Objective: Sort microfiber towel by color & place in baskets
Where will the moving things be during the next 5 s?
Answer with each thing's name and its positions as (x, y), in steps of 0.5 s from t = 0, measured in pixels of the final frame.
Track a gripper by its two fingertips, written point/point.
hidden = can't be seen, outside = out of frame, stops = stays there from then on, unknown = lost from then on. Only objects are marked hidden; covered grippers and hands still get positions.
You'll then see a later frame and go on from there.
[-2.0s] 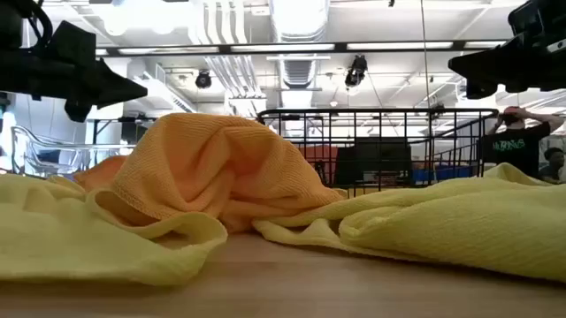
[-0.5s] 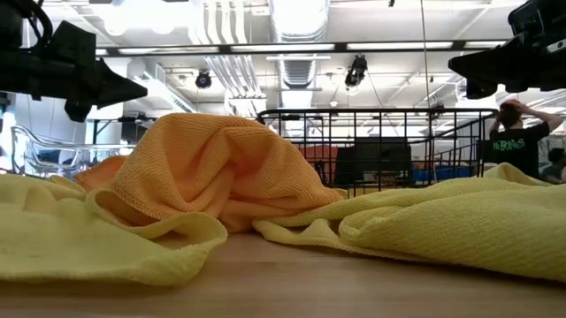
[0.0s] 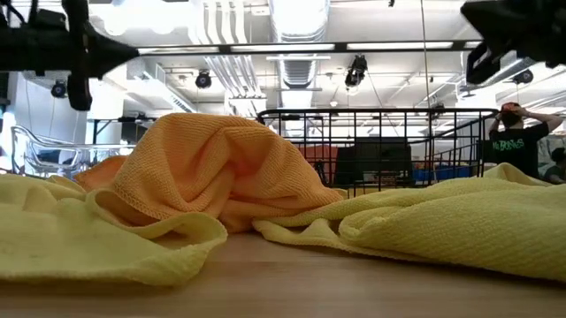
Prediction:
orange microfiber towel: hidden hidden hidden hidden hidden hidden hidden hidden (500, 22) (423, 17) (369, 52)
robot's left gripper: (137, 49)/(137, 49) (139, 20)/(139, 20) (159, 33)/(159, 33) (174, 18)/(174, 18) outside outside outside outside (195, 2)/(195, 2) outside outside
robot's right gripper: (456, 16)/(455, 17) outside (548, 45)/(549, 46) outside outside outside outside outside outside outside (363, 32)/(363, 32)

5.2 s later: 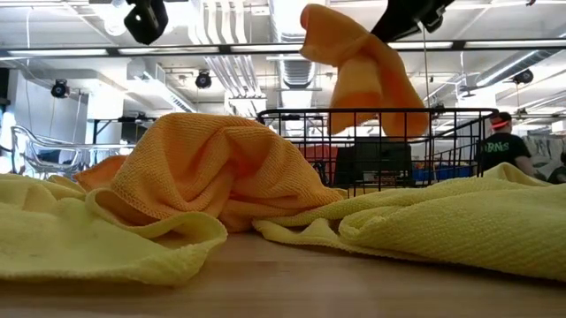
orange microfiber towel: (368, 78) (376, 128) (356, 187) stops
yellow microfiber towel: hidden hidden hidden hidden hidden hidden hidden hidden hidden (11, 16) (124, 17)
robot's right gripper: (365, 47)/(365, 47) (363, 50)/(367, 51) (369, 31)/(373, 39) (375, 22)/(376, 32) (376, 24)/(377, 33) (376, 24)/(377, 33) (381, 29)/(381, 38) stops

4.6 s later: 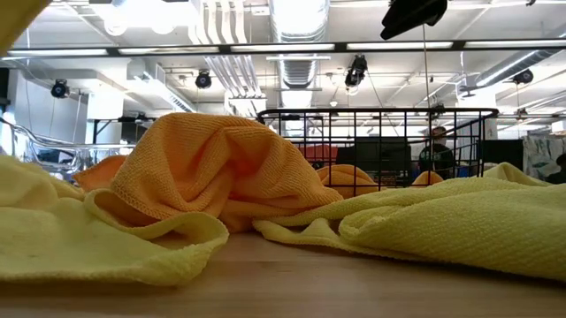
yellow microfiber towel: (11, 16) (152, 18) (158, 43) (161, 76) (152, 128) (149, 150) (138, 164) (128, 175) (125, 178) stops
robot's left gripper: outside outside outside (160, 25)/(160, 25) (173, 80)/(173, 80) (167, 108)/(167, 108) (140, 154)/(140, 154) (127, 164)/(127, 164) (116, 169)/(117, 169) (105, 171)/(112, 169) (115, 136)/(122, 131)

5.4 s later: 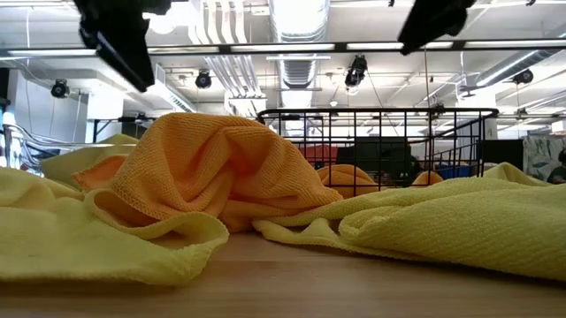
robot's left gripper: (145, 89)/(151, 85) (138, 117)/(137, 117) (123, 156)/(123, 156) (118, 173)/(118, 173) (125, 160)/(125, 160) (139, 130)/(139, 130) (173, 59)/(173, 58) outside (221, 59)/(213, 42) (227, 123)/(219, 117) (223, 136)/(221, 135)
robot's right gripper: (402, 44)/(404, 55) (418, 59)/(422, 67) (416, 58)/(419, 66) (414, 58)/(418, 65) (415, 59)/(419, 66) (450, 70)/(456, 74) (489, 63)/(493, 74) outside (564, 16)/(552, 42) (564, 18)/(550, 44) (547, 13)/(533, 40)

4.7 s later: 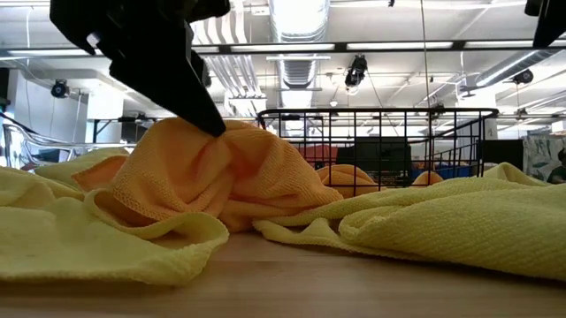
orange microfiber towel: (212, 177) (212, 171) (239, 110) (265, 81) (290, 52) (331, 53) (354, 81) (354, 106) (349, 128) (350, 140) (352, 155)
robot's left gripper: (225, 133)/(220, 131) (222, 123)/(222, 123) outside outside outside outside outside outside (326, 40)/(326, 40) (327, 64)/(327, 64) (332, 98)/(332, 98)
robot's right gripper: (557, 18)/(544, 43) outside/(515, 27) outside/(478, 10) outside/(476, 9) outside/(476, 10) outside/(472, 12) outside/(472, 16) (484, 8)/(467, 27) (483, 9)/(467, 28) (477, 10)/(463, 28) (474, 13)/(460, 30)

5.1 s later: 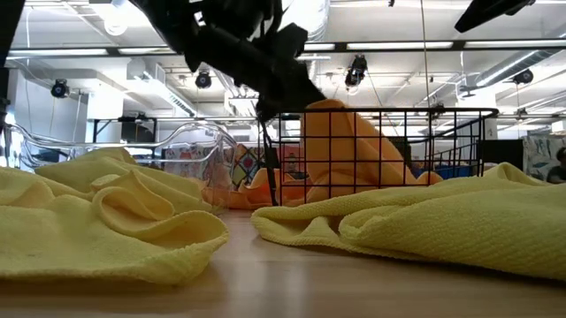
orange microfiber towel: (352, 158) (348, 163) (338, 163) stops
robot's left gripper: (330, 109)/(330, 109) (323, 129)/(323, 129) (311, 136)/(315, 134) (315, 120)/(328, 109) (308, 40)/(315, 20) outside outside outside outside outside outside
robot's right gripper: (473, 12)/(460, 30) (467, 10)/(456, 27) (461, 12)/(453, 30) (460, 12)/(453, 31) (434, 61)/(440, 70) (448, 92)/(459, 95) (474, 107)/(488, 106) (517, 119)/(536, 116) (537, 95)/(546, 115) (540, 138)/(530, 159) (525, 212)/(511, 216)

